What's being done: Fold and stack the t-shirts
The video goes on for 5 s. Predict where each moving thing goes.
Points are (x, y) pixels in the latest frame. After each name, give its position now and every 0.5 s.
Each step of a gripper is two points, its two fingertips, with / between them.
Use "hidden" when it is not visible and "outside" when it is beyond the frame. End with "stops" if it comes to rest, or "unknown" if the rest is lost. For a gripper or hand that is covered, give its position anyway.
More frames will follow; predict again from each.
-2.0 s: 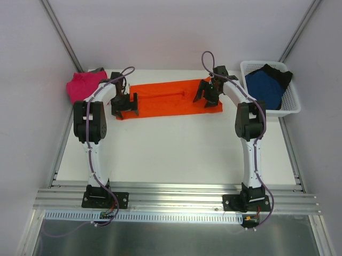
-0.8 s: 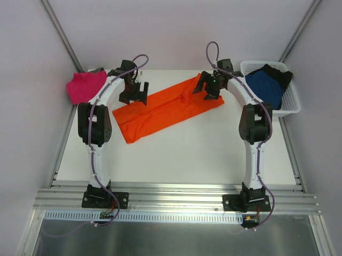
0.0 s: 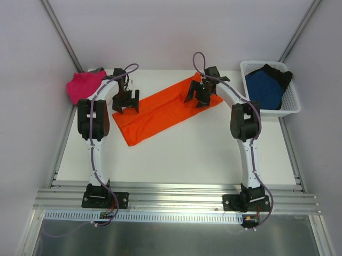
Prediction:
orange t-shirt: (167, 109) (164, 117) (170, 122) (173, 122) (176, 123) stops
robot's left gripper: (123, 113)/(138, 112) (126, 129)/(140, 128) (138, 145)/(153, 147) (150, 155)/(164, 160) (159, 157)/(172, 164) (163, 157)/(176, 165) (160, 143)/(174, 154) (137, 120)/(152, 121) (142, 153)/(154, 152) (146, 158)/(156, 155) (148, 163)/(157, 160)
robot's right gripper: (185, 102)/(196, 107) (185, 99)/(196, 103) (185, 95)/(196, 100) (184, 93)/(194, 98) (177, 93)/(187, 97) (174, 94)/(184, 98) (180, 92)/(191, 96) (198, 119)/(210, 123) (207, 155)/(219, 159) (205, 159)/(212, 162) (197, 161)/(204, 164)

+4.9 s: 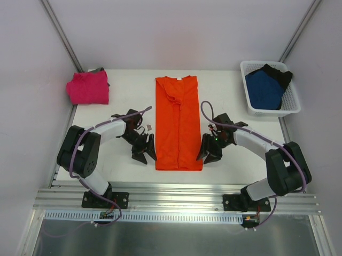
orange t-shirt: (178, 124) (178, 124) (178, 124) (178, 124) (178, 124) (178, 124) (178, 124) (178, 122) (178, 114) (178, 108) (177, 106)
robot's left gripper: (148, 163)/(157, 159) (149, 162)/(158, 159) (151, 164)/(159, 160) (153, 164)/(158, 161) (157, 166)/(161, 165) (159, 166)/(160, 166) (159, 166)/(160, 166) (161, 161)/(161, 161) (159, 150)/(159, 150) (161, 131)/(161, 130) (158, 118)/(159, 118)
robot's right gripper: (197, 160)/(204, 163) (198, 165)/(205, 168) (198, 166)/(204, 169) (199, 166)/(203, 168) (199, 166)/(202, 167) (199, 166)/(200, 166) (199, 165)/(199, 165) (197, 158)/(197, 158) (199, 147)/(199, 147) (199, 125)/(200, 125) (196, 115)/(196, 115)

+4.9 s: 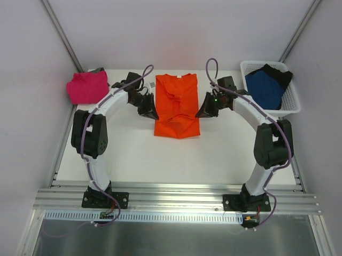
orange t-shirt: (177, 107) (177, 104) (176, 103) (176, 100) stops
robot's left gripper: (158, 119)/(159, 119) (158, 111)/(159, 111) (157, 109)/(157, 109) (156, 106)/(159, 105) (146, 101)/(161, 101) (148, 99)/(163, 98) (154, 105)/(168, 103) (157, 104)/(170, 101) (160, 98)/(172, 96) (142, 92)/(156, 89) (143, 117)/(156, 112)
robot's right gripper: (196, 116)/(196, 116) (195, 107)/(195, 107) (194, 107)/(194, 107) (192, 105)/(193, 105) (190, 103)/(199, 106) (179, 106)/(189, 109) (178, 115)/(188, 118) (178, 117)/(188, 121) (178, 118)/(187, 121) (185, 112)/(195, 115) (194, 112)/(203, 116)

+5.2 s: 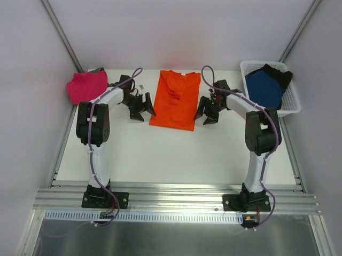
orange t-shirt: (175, 100) (175, 100) (173, 104) (172, 106) (172, 108) (172, 109) (172, 109) (172, 109) (172, 111) (172, 115) (172, 114)
robot's left gripper: (145, 120)/(156, 115) (150, 122)/(154, 119) (152, 131)/(152, 131) (151, 133)/(151, 132) (150, 135)/(151, 134) (150, 135)/(150, 135) (150, 135)/(150, 135) (150, 135)/(150, 135) (149, 137)/(150, 136) (148, 139)/(149, 138) (148, 131)/(148, 131)
robot's right gripper: (194, 119)/(203, 124) (193, 125)/(197, 127) (190, 125)/(195, 128) (193, 133)/(197, 135) (191, 133)/(196, 135) (189, 134)/(194, 136) (191, 134)/(196, 136) (193, 137)/(194, 137) (194, 137)/(194, 137) (196, 138)/(196, 138) (196, 133)/(197, 133)

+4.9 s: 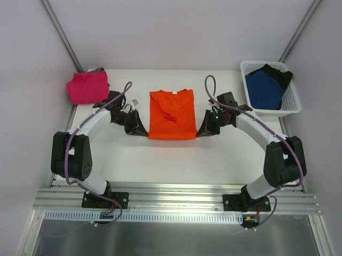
orange t-shirt: (172, 115) (172, 110) (172, 108) (172, 107) (169, 102) (169, 97) stops
robot's left gripper: (148, 134)/(148, 134) (146, 112)/(147, 112) (146, 101)/(146, 101) (146, 92)/(147, 92) (148, 84)/(149, 84) (147, 78)/(150, 79) (139, 77)/(155, 77) (138, 74)/(154, 74) (139, 80)/(155, 79) (141, 94)/(157, 93) (147, 85)/(161, 85)
robot's right gripper: (197, 135)/(197, 135) (196, 118)/(196, 118) (199, 100)/(199, 100) (195, 95)/(195, 95) (191, 93)/(191, 93) (191, 88)/(191, 88) (189, 87)/(197, 89) (175, 86)/(182, 88) (178, 92)/(186, 96) (183, 77)/(190, 80) (182, 88)/(189, 92)

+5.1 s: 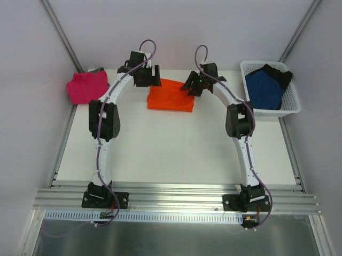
orange t-shirt: (171, 95) (171, 96) (170, 96) (171, 97) (172, 99) (172, 100) (162, 97) (142, 91) (122, 87) (102, 82) (88, 79)
robot's left gripper: (148, 86)/(161, 85) (150, 95)/(162, 93) (140, 91)/(153, 88) (147, 93)/(158, 89) (158, 94)/(164, 90) (163, 97)/(163, 97) (154, 92)/(154, 92) (131, 82)/(131, 82) (102, 77)/(103, 76) (85, 70)/(85, 70) (68, 71)/(69, 71)
robot's right gripper: (181, 90)/(188, 94) (176, 90)/(183, 94) (175, 95)/(182, 99) (175, 97)/(182, 101) (176, 98)/(184, 102) (177, 99)/(185, 102) (183, 91)/(192, 94) (193, 85)/(201, 89) (191, 88)/(200, 92) (188, 90)/(197, 93) (186, 91)/(196, 94)

